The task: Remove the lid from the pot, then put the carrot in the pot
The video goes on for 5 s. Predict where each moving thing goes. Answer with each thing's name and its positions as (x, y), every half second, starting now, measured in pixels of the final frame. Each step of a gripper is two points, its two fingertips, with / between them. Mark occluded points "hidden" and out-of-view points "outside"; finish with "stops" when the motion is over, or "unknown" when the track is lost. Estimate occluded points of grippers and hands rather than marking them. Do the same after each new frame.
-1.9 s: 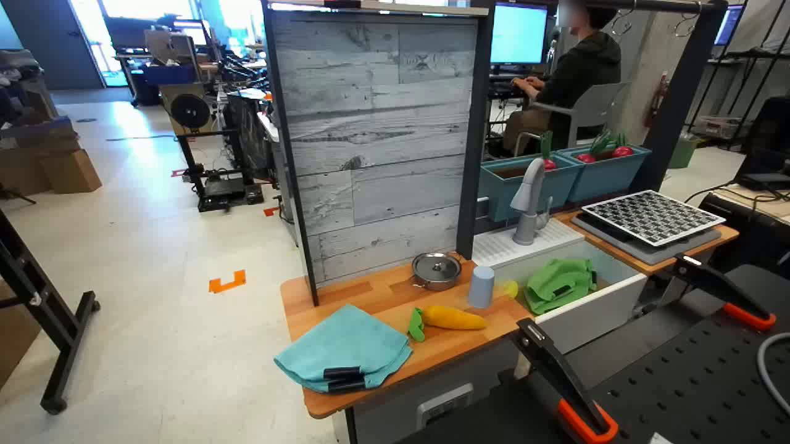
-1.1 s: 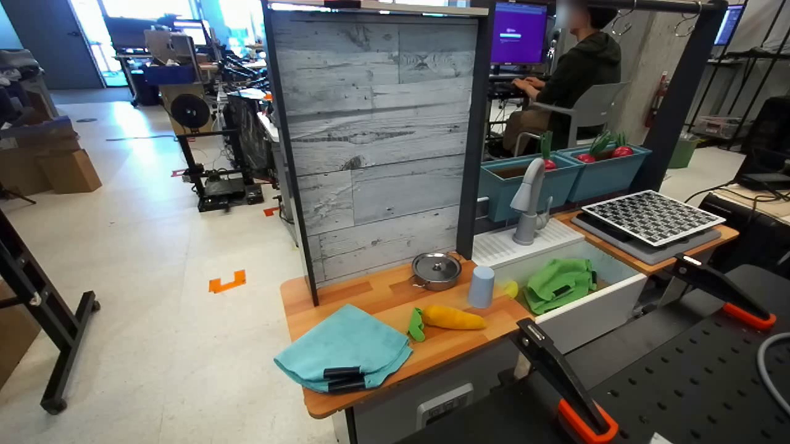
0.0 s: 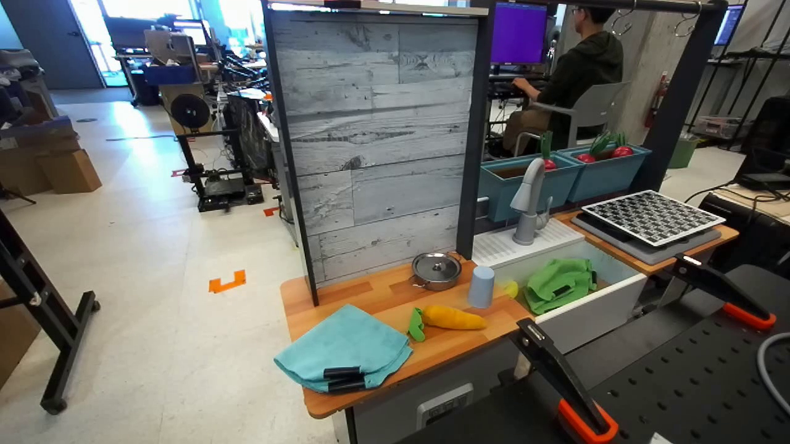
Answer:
gripper: outside outside outside outside outside outside outside (658, 45)/(595, 42) (587, 133)/(530, 136) (518, 183)/(465, 181) (485, 220)/(436, 218)

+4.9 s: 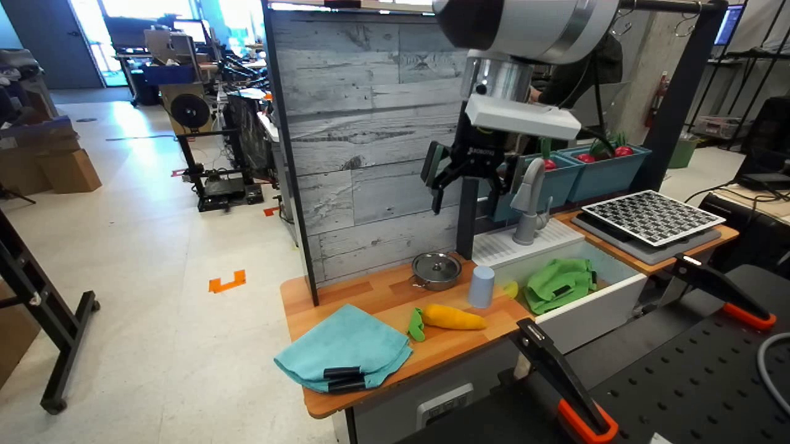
round metal pot lid: (436, 266) (436, 266) (436, 266) (436, 266) (438, 266) (441, 265) (441, 261) (415, 271) (393, 285) (377, 298) (374, 303)
gripper: (487, 215)/(438, 213) (480, 245)/(434, 242) (475, 258)/(431, 255) (468, 264)/(427, 262) (454, 267)/(438, 266) (449, 265)/(440, 265) (452, 261)/(443, 261) (425, 267)/(415, 268) (394, 284)/(383, 287) (383, 294)/(373, 298) (390, 291)/(360, 303)

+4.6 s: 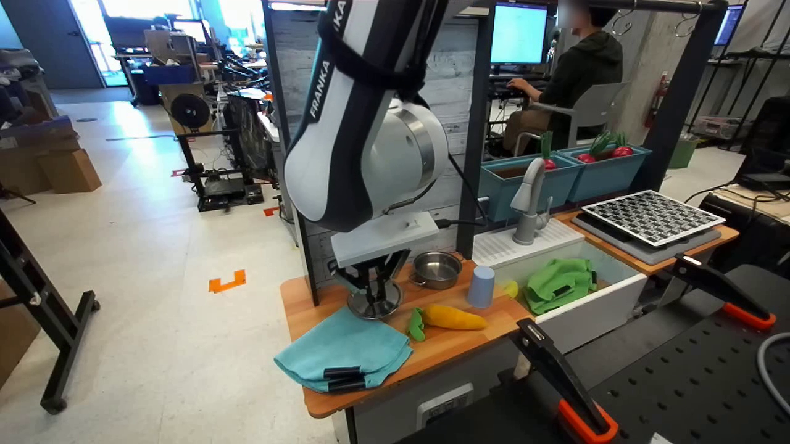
orange toy carrot: (446, 319) (446, 319) (446, 319) (446, 319) (446, 319) (446, 319) (444, 319) (438, 316) (433, 315) (429, 313) (422, 307)
gripper: (382, 295)/(371, 299) (392, 289)/(358, 303) (417, 287)/(375, 311) (450, 272)/(420, 304) (464, 275)/(443, 311) (466, 287)/(457, 327) (467, 299)/(467, 320) (457, 300)/(456, 308) (449, 285)/(446, 315) (444, 289)/(442, 319) (444, 307)/(443, 315)

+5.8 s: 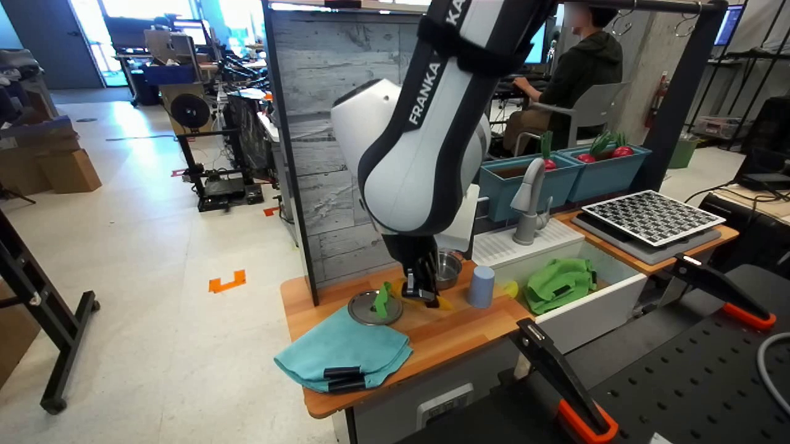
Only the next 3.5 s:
orange toy carrot: (411, 296) (421, 266) (436, 238) (439, 247) (442, 257) (444, 264) stops
gripper: (435, 300)/(434, 304) (441, 273)/(439, 275) (454, 250)/(451, 252) (459, 254)/(456, 256) (463, 270)/(460, 272) (472, 270)/(455, 280) (479, 261)/(445, 280) (479, 244)/(443, 263)

